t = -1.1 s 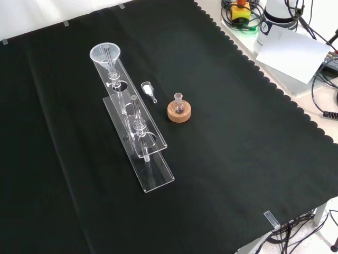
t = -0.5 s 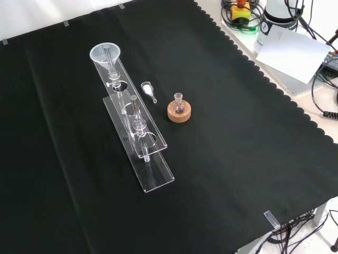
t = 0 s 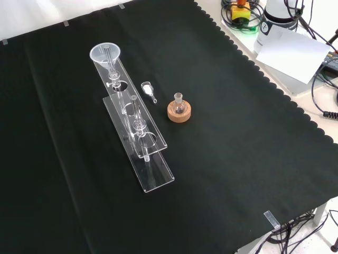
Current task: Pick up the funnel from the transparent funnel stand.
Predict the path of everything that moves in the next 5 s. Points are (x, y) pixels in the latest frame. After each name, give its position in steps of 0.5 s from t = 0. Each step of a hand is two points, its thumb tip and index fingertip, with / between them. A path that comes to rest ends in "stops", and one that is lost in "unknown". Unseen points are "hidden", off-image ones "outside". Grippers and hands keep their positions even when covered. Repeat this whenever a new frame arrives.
white and black robot hand: outside outside outside outside (120, 23)/(82, 16) (116, 40)/(76, 34) (120, 49)/(75, 44) (122, 56)/(76, 55) (123, 55)/(76, 56) (127, 51)/(79, 52) (131, 52)/(82, 52)

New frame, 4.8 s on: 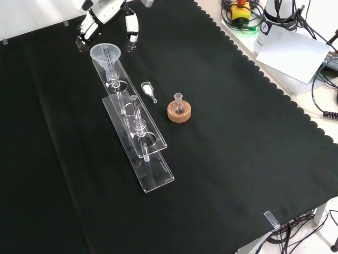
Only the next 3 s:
translucent plastic funnel: (106, 57) (106, 57) (106, 57) (108, 57) (111, 53) (111, 38) (116, 21)
white and black robot hand: (130, 50)/(82, 50) (131, 56)/(82, 56) (132, 61)/(83, 60) (131, 60)/(85, 59) (131, 56)/(87, 54) (131, 42)/(87, 38) (137, 26)/(92, 19)

